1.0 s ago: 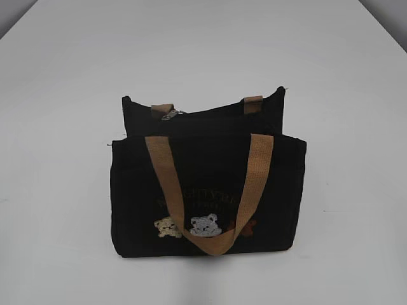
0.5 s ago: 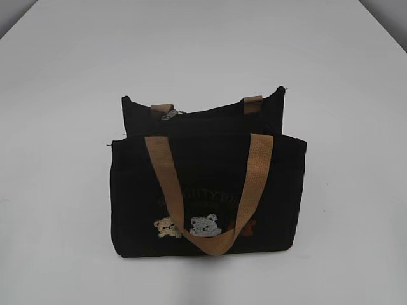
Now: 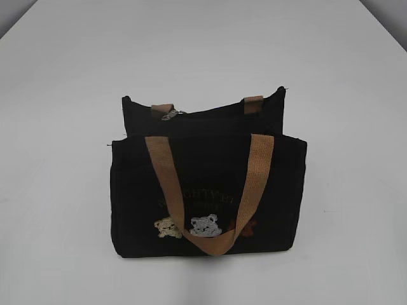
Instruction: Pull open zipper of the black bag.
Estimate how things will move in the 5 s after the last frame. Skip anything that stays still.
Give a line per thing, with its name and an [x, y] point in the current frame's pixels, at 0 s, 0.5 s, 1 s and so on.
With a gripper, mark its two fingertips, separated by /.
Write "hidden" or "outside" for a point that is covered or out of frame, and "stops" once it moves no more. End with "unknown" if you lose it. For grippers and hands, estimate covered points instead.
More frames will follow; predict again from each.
black tote bag with tan handles: [207, 180] [207, 180] [207, 180] [207, 180] [206, 180] [204, 179] [196, 179] stops
metal zipper pull with ring: [173, 114] [173, 114] [173, 114] [173, 114] [173, 114] [171, 114] [165, 111] [163, 111] [163, 109] [166, 106] [168, 102]
robot's left gripper: outside outside [14, 76]/[30, 58] [97, 93]/[115, 75] [137, 124]/[153, 115] [149, 118]/[149, 118] [139, 106]/[140, 106] [139, 106]/[139, 106] [139, 107]/[139, 107] [141, 106]/[141, 106] [147, 105]/[147, 105]
robot's right gripper: outside outside outside [359, 84]/[400, 68] [344, 93]/[383, 75] [335, 83]/[373, 61] [230, 77]/[247, 51] [178, 107]/[184, 85] [167, 124]/[170, 101] [164, 110]/[164, 108] [179, 105]/[179, 105]

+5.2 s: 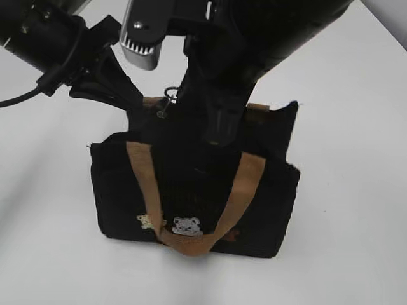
metal zipper pull with ring: [169, 101] [213, 94] [300, 86] hidden hidden hidden hidden hidden hidden hidden hidden
robot's left gripper: [141, 105]/[141, 105] [138, 107]/[138, 107] [135, 108]/[135, 108] [133, 109]/[136, 108] [24, 75]/[54, 76] outside outside stops
robot's right gripper: [187, 101]/[187, 101] [220, 102]/[220, 102] [324, 92]/[324, 92] [340, 96]/[345, 90] [370, 82]/outside outside outside stops

